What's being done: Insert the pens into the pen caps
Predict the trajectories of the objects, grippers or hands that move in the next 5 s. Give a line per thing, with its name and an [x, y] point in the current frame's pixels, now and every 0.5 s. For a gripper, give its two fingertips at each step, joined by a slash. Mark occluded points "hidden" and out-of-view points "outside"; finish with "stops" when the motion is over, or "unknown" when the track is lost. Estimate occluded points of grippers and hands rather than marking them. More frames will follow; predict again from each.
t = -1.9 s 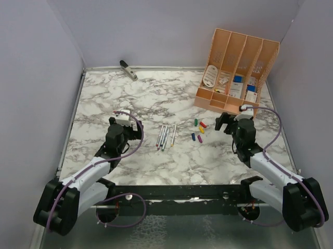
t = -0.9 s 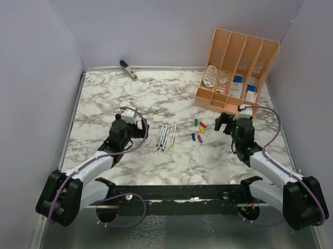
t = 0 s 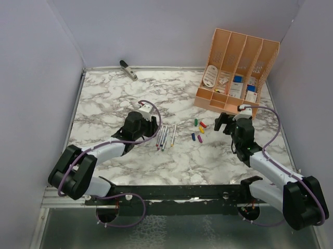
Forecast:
robot's left gripper: [154, 125]/[160, 127] [157, 128]/[159, 128] [157, 130]/[160, 131] [157, 133]/[160, 134] [158, 129]/[161, 130] [161, 133]/[164, 134] stops

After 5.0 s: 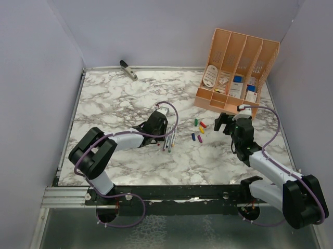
white pen with red tip: [162, 135] [162, 135] [162, 135] [162, 135] [162, 135] [162, 135] [162, 135] [162, 135] [161, 138] [159, 141] [157, 141]
robot's left gripper: [161, 134]/[165, 135] [160, 134]/[164, 135] [159, 133]/[164, 134] [158, 134]/[161, 135] [159, 134]/[162, 135] [160, 134]/[163, 135] [161, 135]/[163, 136] [161, 135]/[163, 136] [162, 136]/[163, 136] [155, 141]/[156, 141] [159, 134]/[160, 134]
robot's right gripper: [216, 119]/[234, 121] [216, 120]/[234, 122] [216, 120]/[234, 122] [216, 119]/[234, 121] [217, 119]/[234, 121] [217, 119]/[234, 121] [217, 118]/[234, 121] [217, 118]/[234, 121] [217, 119]/[234, 121] [215, 115]/[231, 117] [214, 116]/[219, 116]

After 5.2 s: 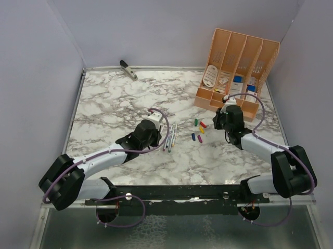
white pen with red tip: [157, 140] [160, 141] [162, 141] [162, 141] [162, 141] [162, 141] [162, 141] [162, 141] [163, 140] [166, 138] [171, 136]
red pen cap: [203, 125] [203, 125] [203, 125] [203, 125] hidden hidden hidden hidden hidden [201, 113] [189, 109]
robot's left gripper: [160, 136]/[161, 136] [163, 140]/[164, 141] [165, 142]/[166, 143] [166, 142]/[167, 143] [166, 142]/[167, 143] [166, 142]/[167, 143] [166, 143]/[167, 143] [165, 142]/[166, 142] [165, 141]/[166, 142] [170, 137]/[171, 138] [172, 136]/[173, 137]
robot's right gripper: [214, 119]/[214, 119] [206, 119]/[209, 118] [197, 117]/[204, 114] [198, 120]/[205, 118] [199, 124]/[206, 122] [198, 124]/[205, 122] [200, 125]/[206, 124] [201, 124]/[204, 123] [202, 123]/[203, 123] [202, 112]/[203, 112] [190, 110]/[191, 109]

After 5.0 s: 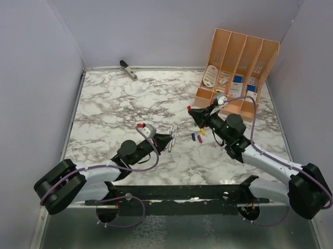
white pen with red tip: [171, 136] [177, 133] [181, 127] stops
robot's left gripper: [172, 136]/[172, 137] [178, 134]/[179, 135] [181, 126]/[182, 127] [182, 126]/[182, 127] stops

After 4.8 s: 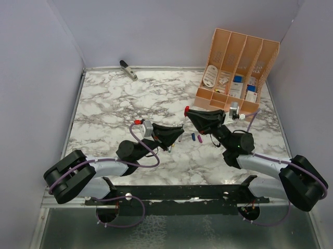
white pen with red tip: [183, 129] [182, 128] [181, 127] [180, 128] [180, 131] [180, 135] [180, 129] [180, 125] stops
red pen cap: [186, 111] [185, 112] [183, 113] [181, 115] [179, 119] [178, 123] [178, 117] [179, 112] stops
robot's left gripper: [183, 128]/[183, 129] [183, 128]/[184, 129] [181, 125]/[182, 126] [181, 125]/[181, 126] [180, 124]/[181, 125] [176, 115]/[176, 115] [169, 126]/[174, 132] [175, 127]/[182, 136] [180, 124]/[186, 133] [184, 126]/[185, 127] [182, 126]/[183, 127]
robot's right gripper: [186, 112]/[187, 111] [184, 114]/[185, 113] [185, 116]/[186, 115] [181, 115]/[182, 114] [181, 115]/[181, 114] [178, 124]/[179, 123] [180, 114]/[180, 113] [180, 112]/[180, 112] [180, 114]/[181, 113] stops

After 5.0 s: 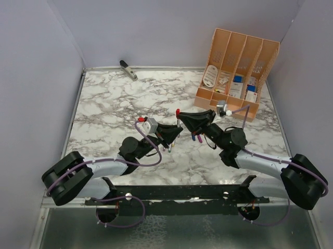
white pen with red tip: [178, 125] [175, 124] [170, 122] [158, 117] [148, 113] stops
red pen cap: [178, 113] [176, 112] [171, 110] [159, 106] [148, 103] stops
robot's left gripper: [182, 126]/[183, 127] [177, 125]/[178, 126] [174, 118]/[175, 119] [152, 106]/[153, 106] [148, 116]/[149, 116] [142, 112]/[153, 111] [139, 113]/[151, 112] [155, 125]/[165, 128] [158, 131]/[167, 135] [158, 133]/[168, 137] [161, 137]/[167, 140]
robot's right gripper: [178, 115]/[178, 114] [176, 116]/[176, 115] [173, 119]/[177, 114] [183, 113]/[189, 110] [186, 114]/[192, 111] [181, 116]/[196, 111] [185, 113]/[201, 110] [196, 108]/[212, 109] [208, 111]/[213, 112] [210, 115]/[213, 115] [209, 116]/[213, 117]

